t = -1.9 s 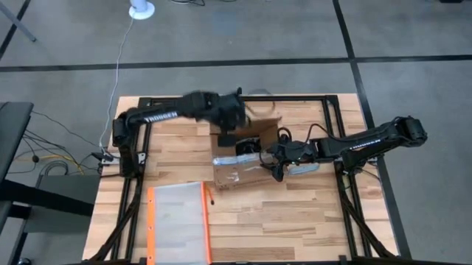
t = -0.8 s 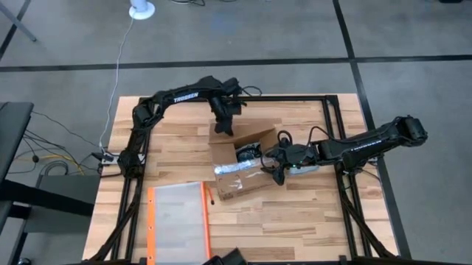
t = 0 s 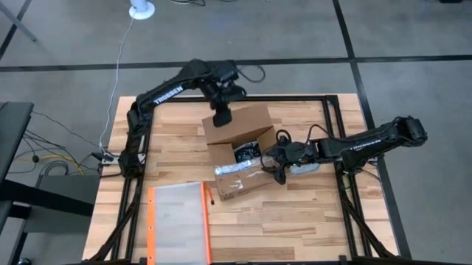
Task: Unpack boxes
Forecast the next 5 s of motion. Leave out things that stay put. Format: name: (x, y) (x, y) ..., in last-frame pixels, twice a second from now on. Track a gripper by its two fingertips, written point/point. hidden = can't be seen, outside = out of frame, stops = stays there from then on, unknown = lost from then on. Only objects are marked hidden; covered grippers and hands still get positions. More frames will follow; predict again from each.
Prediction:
brown cardboard box: (242, 152) (240, 166) (243, 175) (244, 176) (244, 171) (241, 173) (235, 170) (234, 168) (227, 169) (228, 166) (235, 156)
left gripper: (226, 122)/(229, 121) (232, 149)/(235, 148) (234, 158)/(237, 157) (238, 164)/(241, 163) (238, 165)/(241, 164) (236, 166)/(239, 165) (235, 165)/(238, 163) (235, 164)/(237, 163) (233, 164)/(236, 163) (232, 162)/(235, 160) (232, 155)/(235, 154)
right gripper: (261, 169)/(264, 153) (265, 174)/(267, 160) (266, 174)/(268, 160) (267, 175)/(268, 162) (265, 172)/(266, 160) (262, 161)/(263, 151) (260, 163)/(260, 154) (258, 167)/(257, 157) (259, 178)/(253, 157) (262, 174)/(258, 146) (271, 167)/(277, 146)

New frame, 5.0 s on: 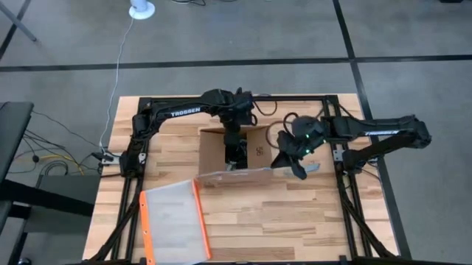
brown cardboard box: (235, 156) (234, 153) (234, 158) (231, 164) (231, 162) (231, 159) (233, 153) (237, 148) (232, 147) (228, 147) (228, 146)
left gripper: (232, 155)/(235, 154) (232, 148)/(235, 146) (231, 149)/(234, 148) (229, 153)/(232, 152) (229, 155)/(232, 153) (230, 158)/(233, 157) (237, 159)/(240, 158) (244, 155)/(247, 154) (258, 157)/(260, 155) (265, 159)/(267, 156) (264, 160)/(266, 157)
right gripper: (271, 167)/(277, 146) (269, 169)/(270, 164) (267, 179)/(270, 167) (271, 177)/(271, 159) (268, 158)/(268, 146) (266, 145)/(267, 138) (270, 153)/(271, 147) (273, 160)/(274, 155) (271, 155)/(272, 150) (282, 151)/(284, 144) (286, 149)/(289, 142)

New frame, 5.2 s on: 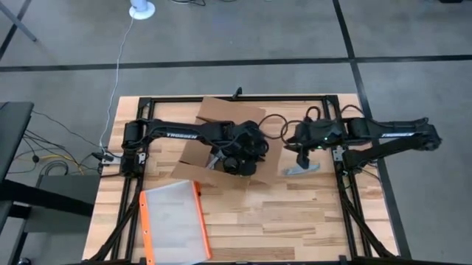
brown cardboard box: (228, 145) (223, 145) (218, 146) (217, 146) (221, 147) (225, 150) (226, 151) (232, 153) (258, 156) stops
left gripper: (263, 160)/(265, 158) (249, 156)/(252, 153) (236, 151)/(239, 149) (231, 149)/(234, 147) (228, 150)/(231, 148) (226, 145)/(229, 143) (227, 136)/(230, 134) (229, 129)/(232, 127) (225, 125)/(227, 123) (226, 139)/(228, 136) (226, 145)/(227, 143)
right gripper: (284, 147)/(286, 140) (263, 145)/(265, 138) (242, 143)/(243, 136) (223, 145)/(223, 137) (226, 152)/(227, 145) (237, 158)/(237, 151) (244, 160)/(244, 154) (254, 159)/(253, 153) (280, 160)/(279, 155) (268, 158)/(267, 152) (246, 158)/(246, 152)

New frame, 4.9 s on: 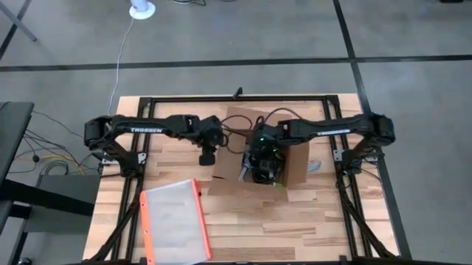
brown cardboard box: (260, 155) (263, 158) (267, 161) (264, 161) (260, 160) (260, 160) (260, 160) (262, 161) stops
gray utility knife: (305, 169) (313, 168) (321, 168) (323, 167) stops
left gripper: (225, 145)/(226, 142) (228, 147)/(229, 144) (231, 150)/(232, 147) (222, 147)/(224, 144) (214, 144)/(215, 141) (217, 148)/(218, 145) (219, 152)/(221, 149) (220, 156)/(222, 153) (220, 160)/(221, 157) (207, 160)/(209, 156) (195, 168)/(196, 158)
right gripper: (247, 159)/(247, 152) (240, 155)/(241, 148) (232, 152)/(234, 144) (225, 149)/(228, 142) (221, 147)/(223, 140) (228, 143)/(229, 137) (234, 140)/(236, 134) (244, 145)/(245, 139) (257, 155)/(257, 149) (269, 160)/(269, 154) (271, 161)/(271, 155)

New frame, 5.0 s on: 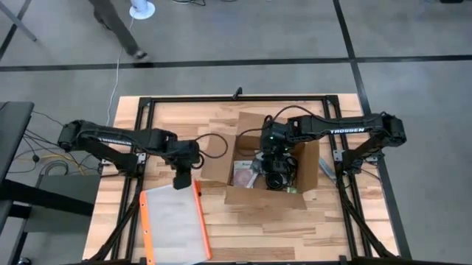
translucent zip pouch with orange edges: (174, 225) (175, 224) (175, 224) (180, 220) (183, 209) (186, 200) (187, 197) (189, 186) (190, 185) (189, 182) (190, 166)
left gripper: (195, 168)/(196, 158) (191, 174)/(192, 165) (189, 183)/(191, 177) (186, 181)/(186, 177) (178, 173)/(179, 171) (175, 169)/(176, 166) (169, 168)/(170, 165) (174, 156)/(174, 153) (174, 155)/(175, 152) stops
right gripper: (271, 161)/(271, 155) (271, 161)/(271, 155) (271, 161)/(271, 155) (271, 160)/(271, 154) (271, 151)/(270, 144) (254, 151)/(255, 141) (223, 155)/(223, 145) (203, 158)/(203, 148) (199, 164)/(200, 154) (199, 162)/(199, 155) (198, 147)/(198, 144)

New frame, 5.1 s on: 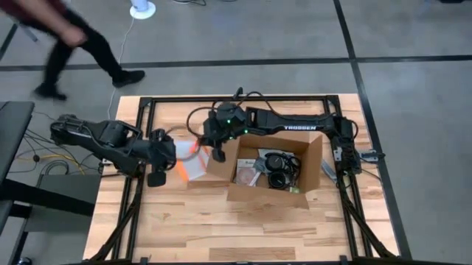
translucent zip pouch with orange edges: (191, 160) (196, 156) (198, 161) (198, 166) (199, 165) (199, 162) (200, 163) (201, 163) (186, 159) (189, 165) (194, 168)
left gripper: (172, 151)/(173, 148) (177, 133)/(177, 130) (182, 137)/(182, 134) (182, 145)/(183, 142) (183, 144)/(183, 141) (184, 139)/(184, 136) (191, 140)/(192, 137) (188, 143)/(188, 140) (161, 137)/(162, 134) (163, 143)/(163, 140) (165, 146)/(165, 143)
right gripper: (198, 144)/(198, 141) (200, 143)/(200, 140) (200, 149)/(200, 146) (200, 151)/(200, 148) (200, 150)/(200, 147) (200, 149)/(200, 146) (200, 149)/(200, 146) (200, 144)/(200, 141) (227, 133)/(225, 126) (238, 134)/(236, 127) (253, 166)/(249, 153)

